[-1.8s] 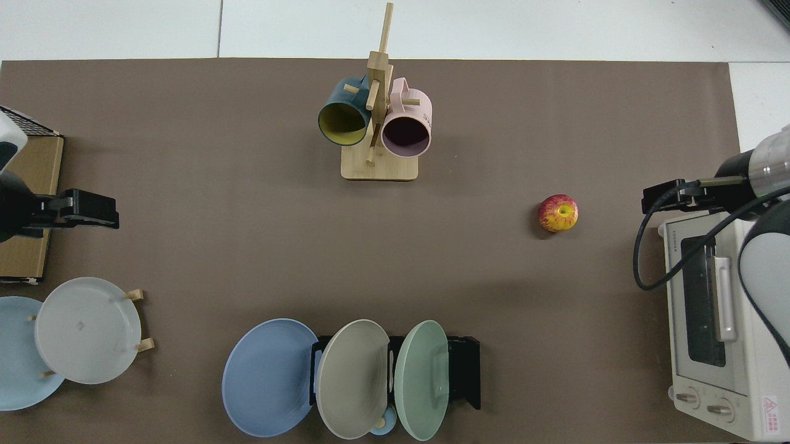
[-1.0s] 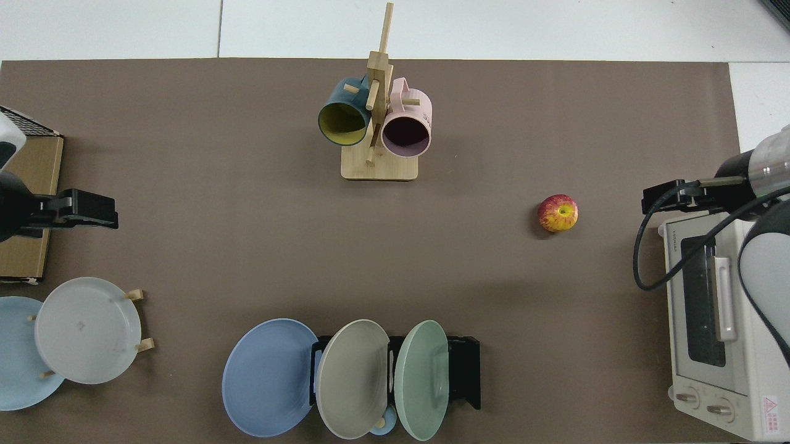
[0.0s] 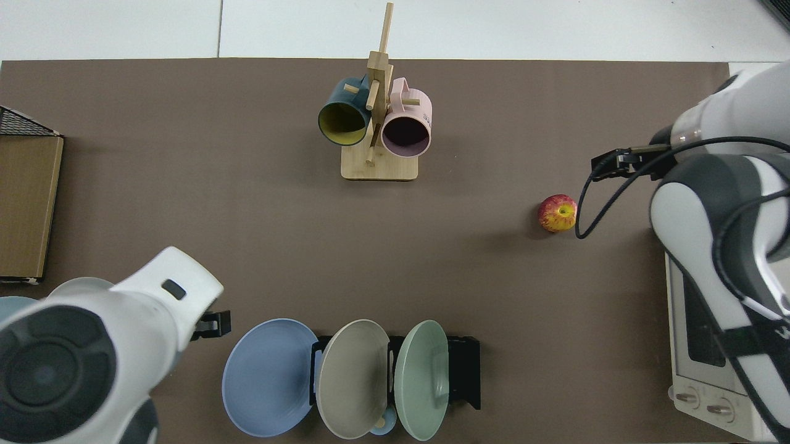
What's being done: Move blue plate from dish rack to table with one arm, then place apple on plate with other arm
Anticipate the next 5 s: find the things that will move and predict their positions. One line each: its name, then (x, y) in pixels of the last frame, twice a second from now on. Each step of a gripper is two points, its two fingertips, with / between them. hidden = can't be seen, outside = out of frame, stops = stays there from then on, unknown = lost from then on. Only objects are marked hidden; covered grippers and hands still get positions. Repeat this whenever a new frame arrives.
blue plate: (270, 377) (270, 377) (270, 377) (270, 377) (270, 377) (270, 369) (265, 356) (235, 321) (226, 268) (271, 221) (330, 228)
red-yellow apple: (558, 213) (558, 213) (558, 213) (558, 213) (572, 200) (611, 192) (638, 195) (639, 196) (636, 198) (629, 200) (619, 204)
robot's left gripper: (208, 321)/(136, 329) (244, 361)/(182, 368) (259, 354)/(202, 364) (252, 353)/(195, 361) (246, 351)/(202, 357) (231, 351)/(222, 352) (221, 350)/(215, 350) (191, 341)/(186, 342) (158, 264)/(153, 265) (204, 227)/(201, 229) (296, 241)/(293, 242)
robot's right gripper: (650, 174)/(596, 175) (600, 179)/(554, 181) (581, 207)/(539, 210) (573, 212)/(541, 214) (583, 194)/(550, 195) (627, 189)/(587, 190) (654, 192)/(610, 193) (655, 193)/(610, 194) (648, 195)/(605, 195) (643, 197)/(600, 198) (641, 198)/(598, 199)

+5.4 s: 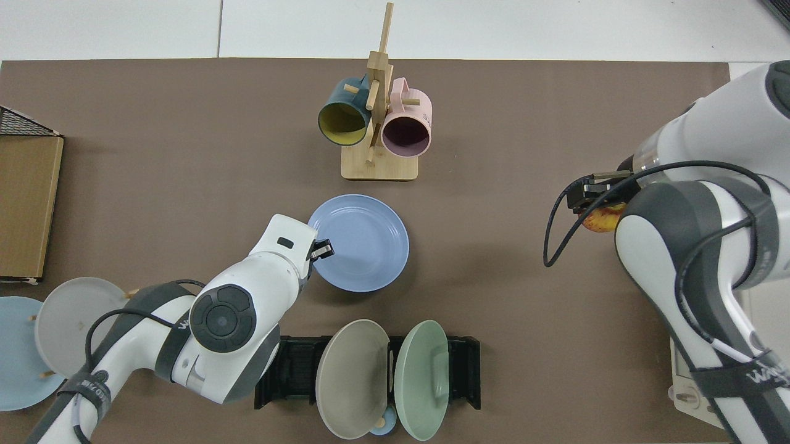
blue plate: (358, 243) (373, 252) (377, 256) stops
red-yellow apple: (605, 210) (574, 218) (565, 224) (562, 226) (535, 226) hidden hidden hidden (388, 280) stops
robot's left gripper: (313, 248)/(310, 249) (330, 258)/(327, 259) (338, 263)/(330, 266) (345, 261)/(319, 269) (285, 238)/(237, 250) (138, 234)/(72, 243) (113, 253)/(45, 259) (130, 256)/(62, 259) stops
robot's right gripper: (620, 208)/(577, 208) (590, 215)/(548, 214) (580, 221)/(539, 220) (578, 225)/(537, 223) (559, 220)/(518, 216) (470, 257)/(428, 252) (409, 275)/(373, 269) (404, 274)/(371, 268) (410, 268)/(366, 257) (557, 209)/(503, 204) (687, 195)/(629, 198)

